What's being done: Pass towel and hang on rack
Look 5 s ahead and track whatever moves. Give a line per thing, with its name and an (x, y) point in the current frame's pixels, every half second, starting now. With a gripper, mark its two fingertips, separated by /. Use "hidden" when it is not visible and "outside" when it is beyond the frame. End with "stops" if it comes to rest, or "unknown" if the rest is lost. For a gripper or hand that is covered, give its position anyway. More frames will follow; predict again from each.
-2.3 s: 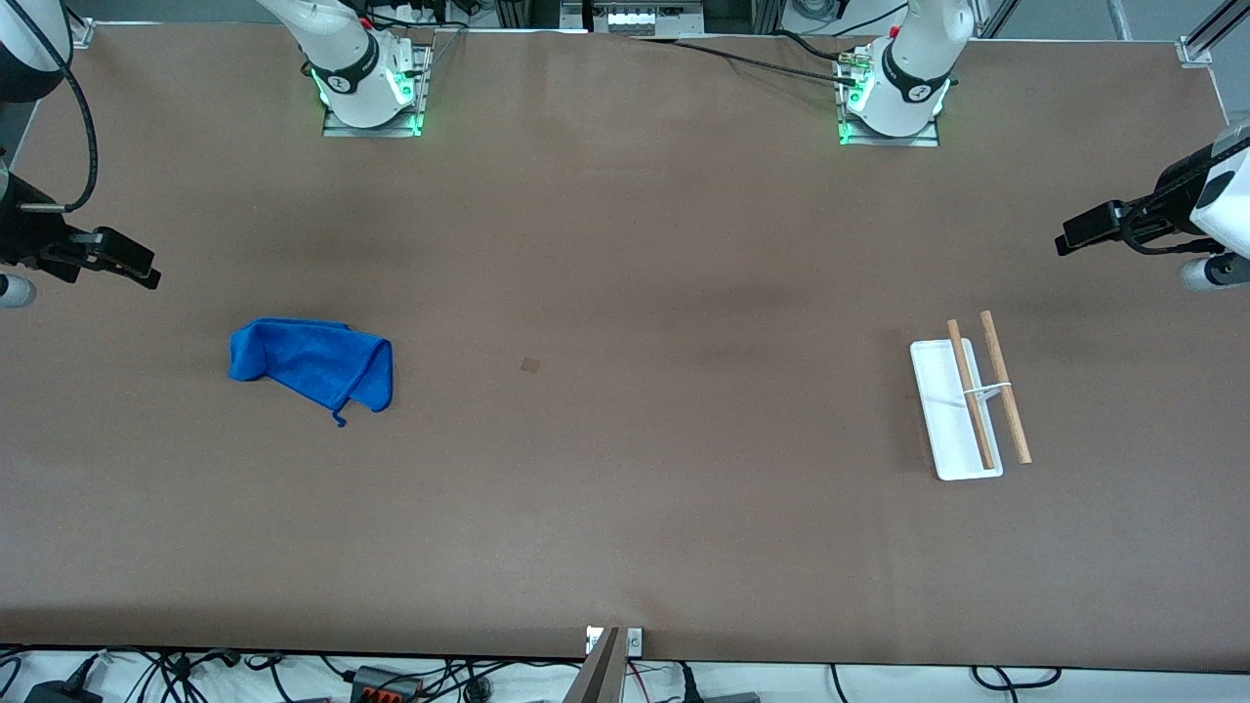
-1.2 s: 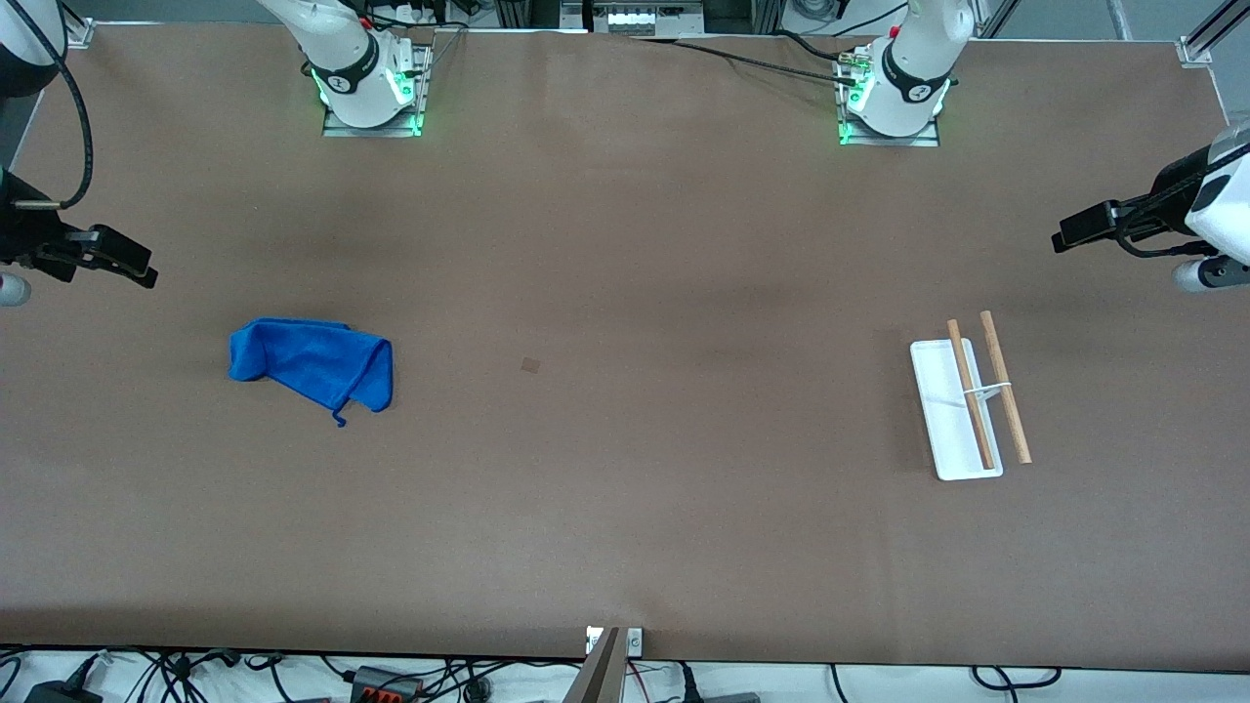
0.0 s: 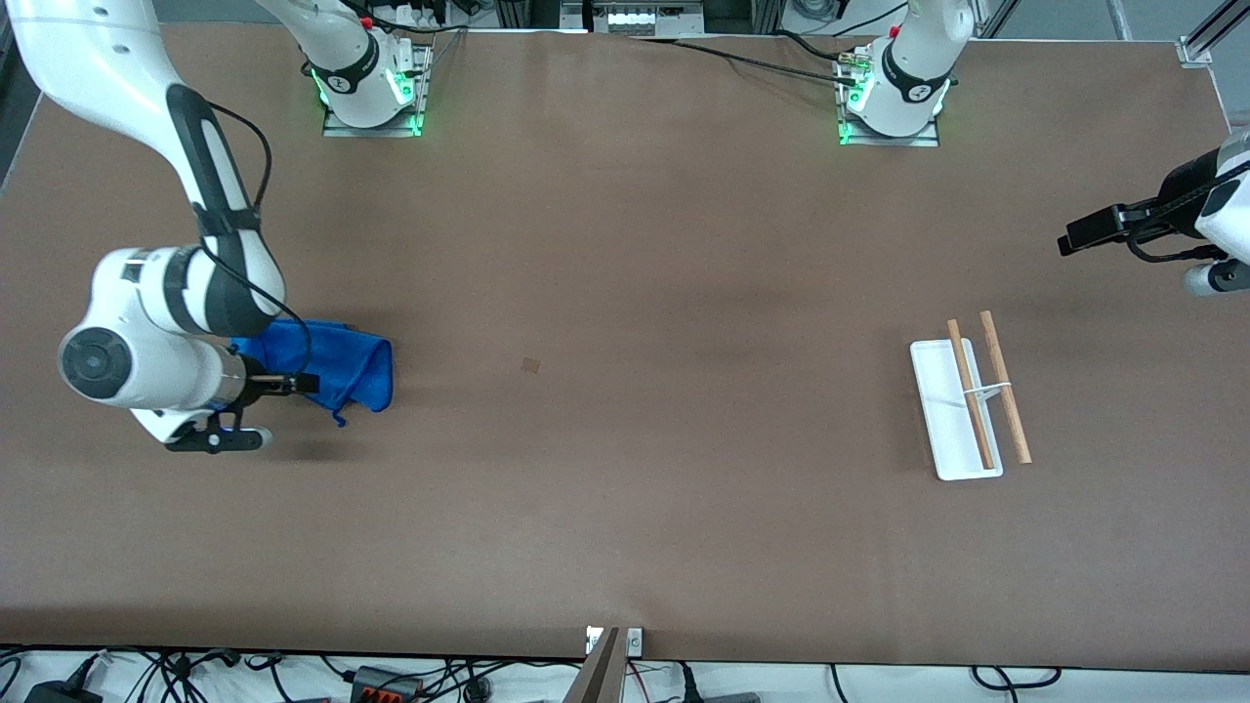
blue towel: (318, 363) (318, 363) (318, 363) (319, 365) (320, 367) (320, 367) (320, 367) (326, 369) (416, 376) (601, 386) (679, 378)
robot's left gripper: (1062, 248)/(1131, 238) (1057, 255)/(1125, 244) (1063, 255)/(1130, 244) (1067, 256)/(1134, 244) (1067, 256)/(1134, 244) (1067, 256)/(1134, 244) (1067, 256)/(1134, 244) (1062, 255)/(1128, 245) (1064, 256)/(1130, 244) (1064, 257)/(1130, 245) (1054, 273)/(1112, 262)
robot's right gripper: (255, 388)/(311, 387) (292, 393)/(341, 391) (311, 393)/(353, 393) (319, 393)/(350, 392) (325, 398)/(344, 397) (325, 403)/(340, 403) (326, 402)/(342, 401) (332, 405)/(333, 405) (362, 397)/(363, 397) (562, 351)/(564, 351) (695, 317)/(696, 316)

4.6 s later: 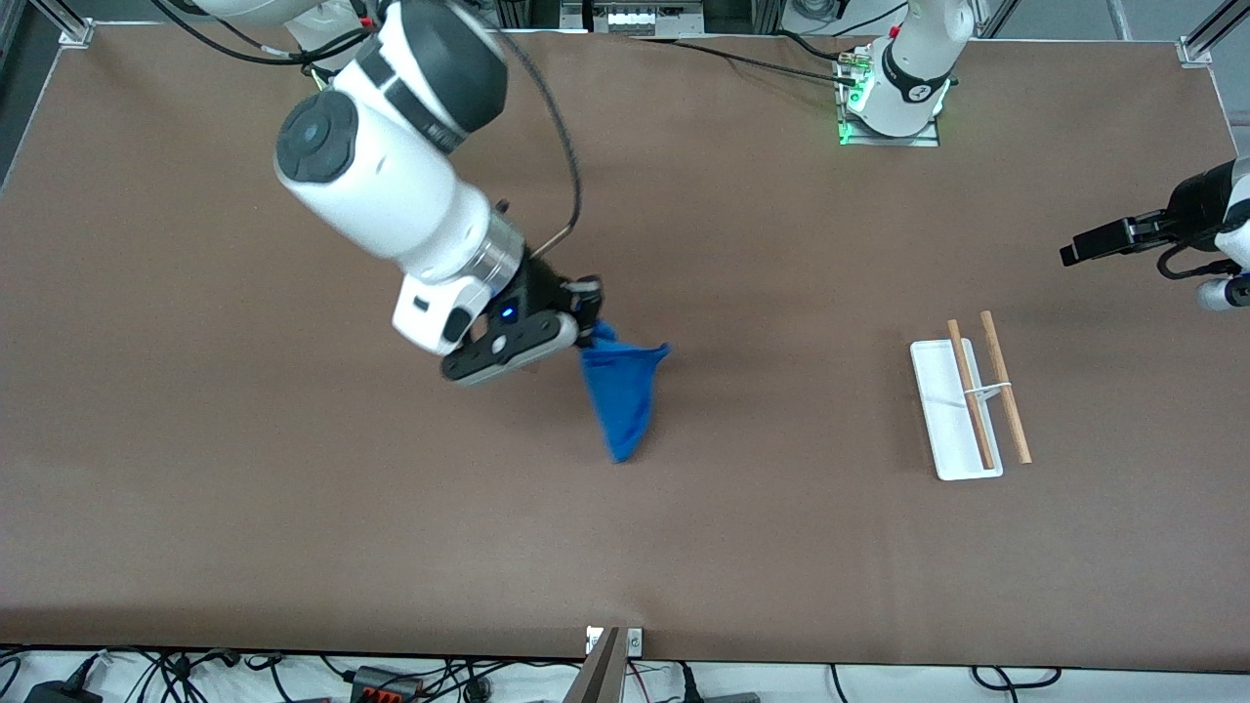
blue towel: (621, 387) (686, 377) (798, 304) (775, 318) (783, 320) (777, 324) (783, 322) (773, 323) (764, 324) (765, 329) (773, 337)
robot's left gripper: (1064, 258)/(1128, 246) (1054, 274)/(1112, 263) (1019, 285)/(1071, 310) (991, 303)/(1019, 360) (922, 299)/(925, 365) (877, 290)/(869, 353) (842, 287)/(833, 349) (797, 295)/(792, 355) (774, 316)/(773, 338) (771, 331)/(771, 332) (778, 334)/(778, 336)
robot's right gripper: (584, 345)/(585, 345) (708, 311)/(709, 310) (820, 252)/(821, 251) (819, 255)/(821, 255) (819, 257)/(821, 256) (819, 258)/(820, 257) (819, 258)/(820, 257) (819, 258)/(820, 257) (819, 258)/(820, 257) (817, 261)/(819, 260) (804, 272)/(828, 254)

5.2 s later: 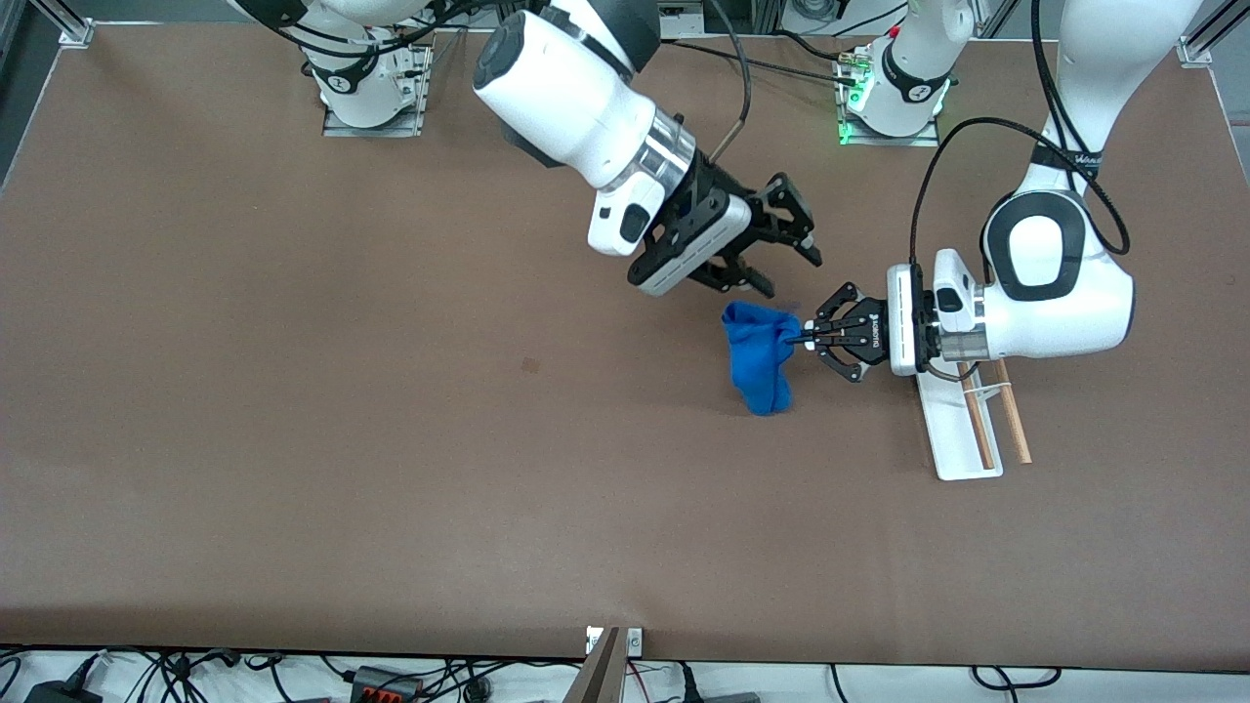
blue towel: (760, 353) (831, 356) (930, 362) (977, 373) (989, 383) (993, 389) (974, 391) stops
robot's left gripper: (788, 337)/(788, 338) (862, 318)/(862, 319) (982, 330)/(983, 331) (1052, 351)/(1052, 352) (1087, 389)/(1087, 390) (1100, 404)/(1100, 405) (1090, 399)/(1097, 413) (1096, 372)/(1119, 422) (1150, 305)/(1171, 356) (1139, 286)/(1162, 332) (1136, 271)/(1182, 310)
robot's right gripper: (771, 293)/(814, 264) (611, 329)/(676, 306) (402, 380)/(472, 375) (272, 396)/(348, 395) (104, 367)/(185, 366) (40, 318)/(121, 324) (69, 289)/(145, 295) (72, 278)/(148, 284) stops

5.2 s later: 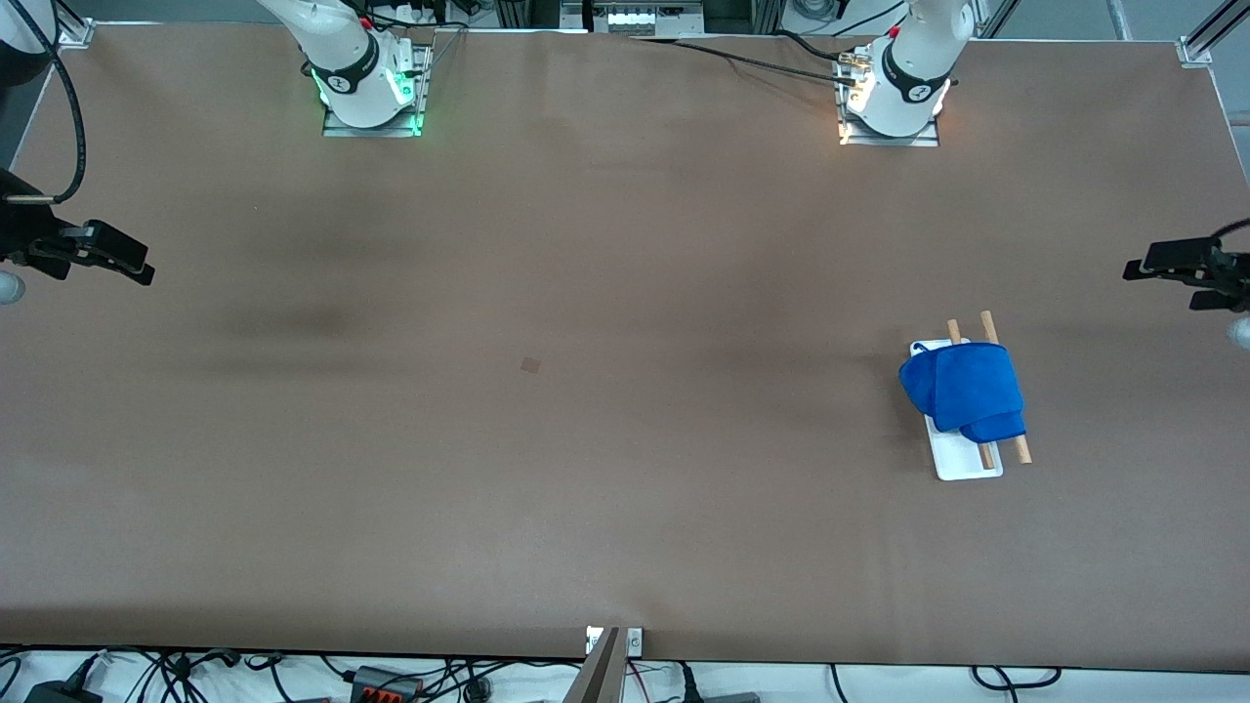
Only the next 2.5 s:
robot's left gripper: (1127, 272)/(1188, 300) (1083, 222)/(1153, 228) (1076, 233)/(1145, 224) (1080, 244)/(1149, 232) stops

